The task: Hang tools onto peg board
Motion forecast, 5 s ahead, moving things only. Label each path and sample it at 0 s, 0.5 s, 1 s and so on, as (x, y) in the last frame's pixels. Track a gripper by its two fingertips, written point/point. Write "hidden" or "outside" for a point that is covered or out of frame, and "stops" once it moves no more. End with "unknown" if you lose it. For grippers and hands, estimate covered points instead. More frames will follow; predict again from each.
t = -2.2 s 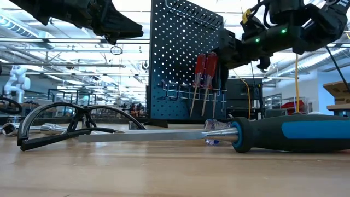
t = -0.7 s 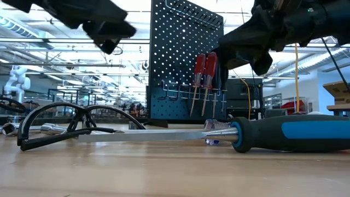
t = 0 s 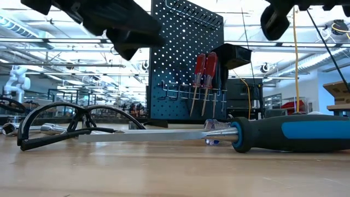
slim grey and black screwdriver: hidden hidden hidden hidden hidden hidden hidden hidden (24, 12) (107, 8) (153, 19)
robot's left gripper: (164, 43)/(159, 31) (113, 66)/(101, 49) outside outside outside outside outside outside (39, 17)/(24, 16) (117, 17)/(113, 10) (154, 16)/(156, 4)
robot's right gripper: outside outside (242, 27)/(242, 27) (235, 52)/(235, 52) (236, 52)/(236, 52) (236, 52)/(236, 52) (235, 52)/(235, 52) (233, 42)/(233, 42) outside outside outside

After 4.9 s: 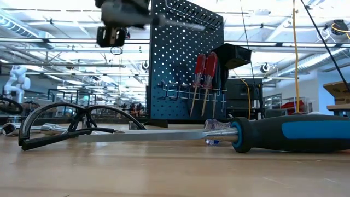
slim grey and black screwdriver: (150, 19) (164, 16) (169, 15) (173, 13) (178, 12) (198, 16) (217, 20) (204, 26) (195, 40) (198, 43) (190, 36)
robot's left gripper: (144, 25)/(147, 14) (160, 22)/(164, 11) (159, 17)/(163, 5) (166, 9)/outside (167, 17)/outside (143, 17)/outside outside (107, 29)/(106, 17) (124, 35)/(127, 28) (138, 51)/(142, 46) (141, 38)/(143, 30)
robot's right gripper: outside outside (176, 9)/outside (171, 14)/(168, 5) (171, 18)/(169, 14) (205, 18)/(202, 17) outside (189, 16)/(191, 20) (187, 31)/(190, 34) (198, 36)/(200, 39) (194, 24)/(196, 28)

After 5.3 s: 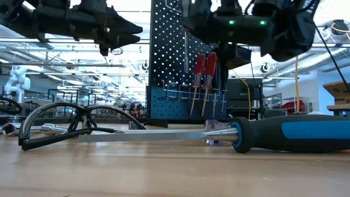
slim grey and black screwdriver: (186, 33) (179, 46) (179, 48) (179, 50) (179, 58) (180, 65) (182, 74) (185, 84) stops
robot's left gripper: (140, 38)/(142, 30) (140, 40)/(142, 33) (140, 42)/(142, 36) (140, 42)/(142, 35) (140, 43)/(142, 36) (139, 44)/(141, 37) (139, 44)/(141, 38) (139, 44)/(141, 38) (139, 44)/(141, 38) (140, 46)/(141, 39) (127, 44)/(119, 33)
robot's right gripper: (180, 23)/(183, 26) (173, 38)/(177, 40) (174, 39)/(178, 40) (175, 40)/(178, 41) (174, 53)/(178, 54) (175, 62)/(179, 63) (172, 63)/(179, 64) (169, 64)/(185, 64) (173, 65)/(190, 63) (158, 53)/(175, 57) (152, 25)/(167, 34)

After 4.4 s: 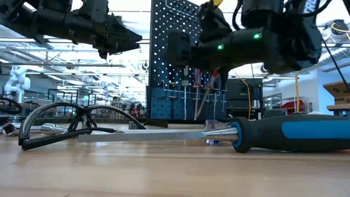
thick grey and black screwdriver: hidden hidden hidden hidden hidden hidden hidden hidden (32, 2) (94, 10) (121, 8)
robot's left gripper: (139, 45)/(141, 39) (136, 41)/(131, 32) (32, 6)/outside outside outside outside outside outside outside (111, 22)/(95, 21) (136, 18)/(123, 19)
robot's right gripper: (162, 56)/(180, 60) (150, 31)/(166, 39) (156, 16)/(170, 28) outside/(160, 17) outside/(140, 13) (125, 6)/(143, 26) (125, 6)/(143, 27) outside/(120, 34) outside/(116, 13) outside/(118, 12) outside/(120, 17)

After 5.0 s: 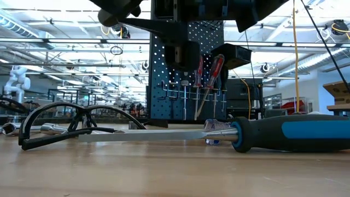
thick grey and black screwdriver: (121, 8) (137, 5) (140, 5) (144, 18) (154, 37) (178, 27) (201, 2) (182, 17) (165, 34) stops
robot's left gripper: (136, 18)/(123, 19) (136, 18)/(121, 19) (129, 20)/(109, 19) (112, 24)/(95, 22) (106, 12)/(95, 4) outside (86, 41)/(80, 38) (98, 35)/(95, 30) (100, 43)/(96, 39) (100, 48)/(95, 44) (103, 40)/(100, 35)
robot's right gripper: outside/(120, 17) outside/(118, 6) outside/(115, 6) (115, 5)/(116, 17) (122, 33)/(124, 42) (161, 22)/(163, 29) outside (165, 23)/(168, 27) (158, 32)/(162, 33) (157, 32)/(161, 33) (157, 29)/(161, 29)

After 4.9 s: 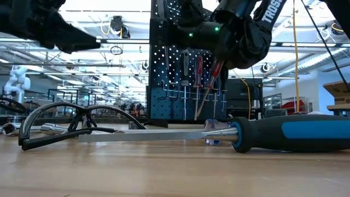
thick grey and black screwdriver: (165, 34) (167, 35) (169, 38) (169, 47) (167, 58) (168, 64) (168, 71) (174, 77) stops
robot's left gripper: (101, 45)/(97, 40) (108, 41)/(106, 36) (112, 50)/(110, 47) (113, 49)/(111, 46) (113, 50)/(111, 46) (113, 50)/(111, 46) (113, 50)/(111, 46) (113, 50)/(110, 46) (113, 47)/(110, 43) stops
robot's right gripper: (157, 30)/(161, 31) (161, 23)/(165, 24) (161, 38)/(165, 38) (161, 43)/(165, 43) (160, 53)/(164, 53) (162, 58)/(166, 58) (160, 67)/(164, 67) (157, 74)/(170, 71) (161, 77)/(175, 70) (166, 78)/(181, 71) (168, 77)/(183, 69)

